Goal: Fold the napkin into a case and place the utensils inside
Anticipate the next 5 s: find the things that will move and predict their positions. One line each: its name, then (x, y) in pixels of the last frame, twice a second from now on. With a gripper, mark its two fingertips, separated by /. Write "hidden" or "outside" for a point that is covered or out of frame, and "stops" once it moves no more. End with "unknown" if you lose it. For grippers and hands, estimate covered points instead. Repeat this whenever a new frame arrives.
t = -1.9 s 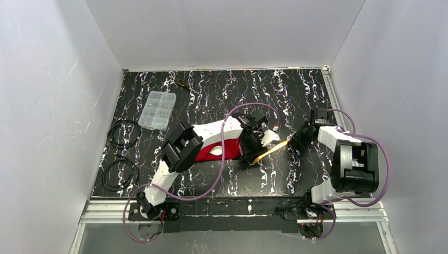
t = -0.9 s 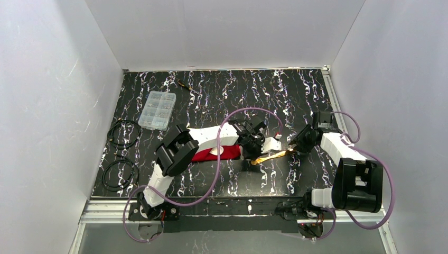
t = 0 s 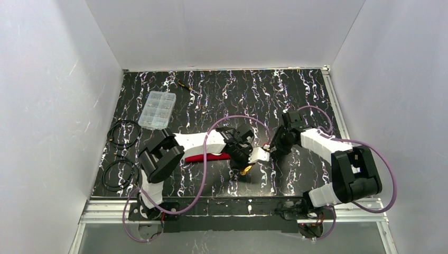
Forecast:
gold knife: (260, 158) (258, 161) (257, 160) (253, 159) (250, 159) (246, 156) stops
left gripper: (245, 174)/(239, 168) (242, 176)/(235, 171) (242, 176)/(235, 171) (242, 176)/(235, 171) (241, 176)/(235, 171) (240, 175)/(233, 171) (239, 175)/(232, 171) (242, 162)/(235, 158) (247, 147)/(240, 144) (249, 144)/(242, 140) (249, 144)/(242, 140)
right gripper: (270, 148)/(274, 154) (269, 149)/(274, 154) (267, 143)/(272, 151) (264, 140)/(269, 150) (261, 138)/(265, 148) (256, 137)/(260, 145) (252, 137)/(256, 143) (256, 139)/(260, 145) (258, 140)/(261, 148) (255, 140)/(259, 148) (253, 139)/(257, 146)

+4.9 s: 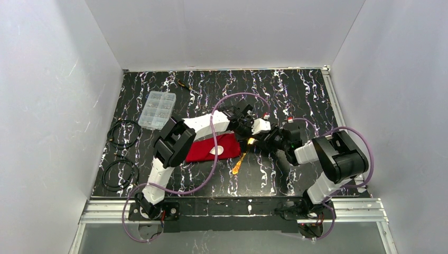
gold knife: (244, 154) (244, 154) (244, 154) (244, 155) (243, 155) (243, 155) (244, 156) (243, 157) (246, 157) (250, 159) (252, 162)
left gripper: (249, 144)/(242, 140) (249, 143)/(242, 140) (249, 142)/(242, 140) (246, 148)/(240, 144) (233, 161)/(232, 154) (220, 174)/(224, 164) (223, 180)/(229, 168) (223, 180)/(230, 169) (220, 181)/(227, 170) stops
right gripper: (253, 139)/(257, 147) (252, 137)/(255, 145) (250, 136)/(253, 144) (252, 140)/(255, 146) (250, 140)/(254, 145) (248, 140)/(253, 143) (247, 152)/(253, 156) (244, 144)/(249, 146) (245, 147)/(251, 149) (247, 154)/(254, 155) (244, 162)/(251, 163)

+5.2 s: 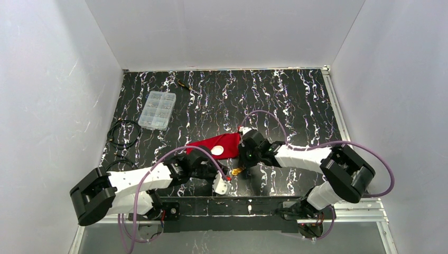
left gripper: (218, 180)/(225, 169) (220, 180)/(227, 169) (222, 180)/(230, 169) (222, 180)/(231, 168) (222, 181)/(233, 170) (231, 187)/(241, 176) (244, 189)/(254, 179) (246, 192)/(256, 184) (249, 194)/(258, 186) stops
right gripper: (241, 166)/(247, 167) (245, 173)/(251, 174) (250, 156)/(257, 157) (249, 154)/(257, 154) (250, 159)/(257, 159) (253, 162)/(259, 164) (257, 171)/(262, 173) (259, 173)/(264, 175) (252, 165)/(258, 167) (252, 167)/(258, 169) (253, 171)/(259, 173)

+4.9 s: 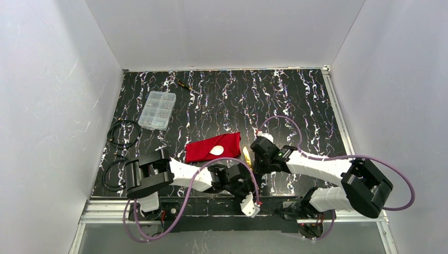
gold knife: (252, 171) (251, 171) (253, 172) (261, 174) (267, 175) (267, 176) (267, 176) (265, 178) stops
right gripper: (253, 171)/(259, 173) (253, 177)/(260, 179) (252, 175)/(259, 178) (251, 168)/(259, 169) (256, 164)/(264, 165) (267, 167)/(274, 168) (268, 168)/(275, 169) (266, 167)/(272, 169) stops

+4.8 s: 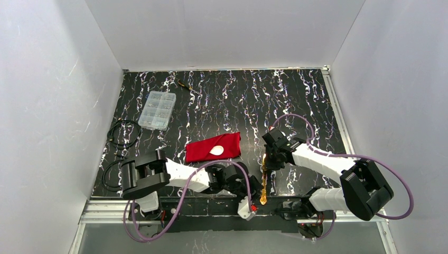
gold knife: (264, 180) (263, 179) (263, 179) (263, 179) (263, 179) (264, 180) (260, 180) (257, 179) (256, 178) stops
left gripper: (251, 196)/(262, 187) (254, 198)/(264, 188) (256, 199)/(267, 190) (262, 199)/(271, 191) (266, 198)/(276, 192) (269, 196)/(278, 191) (264, 197)/(273, 193) (258, 195)/(267, 192) (254, 195)/(264, 192) (251, 195)/(262, 193) (249, 195)/(260, 193)
right gripper: (265, 167)/(270, 169) (264, 167)/(270, 170) (264, 168)/(270, 170) (263, 168)/(270, 170) (264, 168)/(270, 170) (264, 168)/(271, 170) (267, 170)/(274, 172) (264, 163)/(272, 170) (256, 155)/(263, 164) (247, 151)/(254, 160) (242, 151)/(249, 159)

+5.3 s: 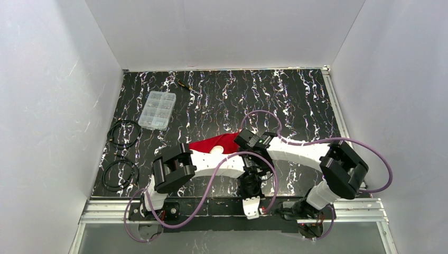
gold knife: (253, 178) (252, 178) (252, 178) (252, 178) (252, 178) (252, 178) (252, 175) (248, 155) (245, 135) (239, 112) (237, 98)
left gripper: (249, 195)/(259, 193) (247, 195)/(258, 194) (247, 195)/(258, 194) (248, 195)/(258, 195) (248, 195)/(258, 195) (248, 196)/(258, 195) (246, 194)/(257, 192) (238, 176)/(246, 171) (229, 157)/(235, 149) (226, 147)/(232, 142) (225, 140)/(232, 137)
right gripper: (239, 151)/(246, 159) (239, 150)/(246, 158) (244, 149)/(251, 156) (246, 148)/(253, 154) (243, 149)/(251, 155) (247, 152)/(254, 158) (251, 154)/(258, 159) (248, 141)/(252, 145) (244, 128)/(247, 131) (238, 109)/(240, 112) (234, 98)/(237, 100)

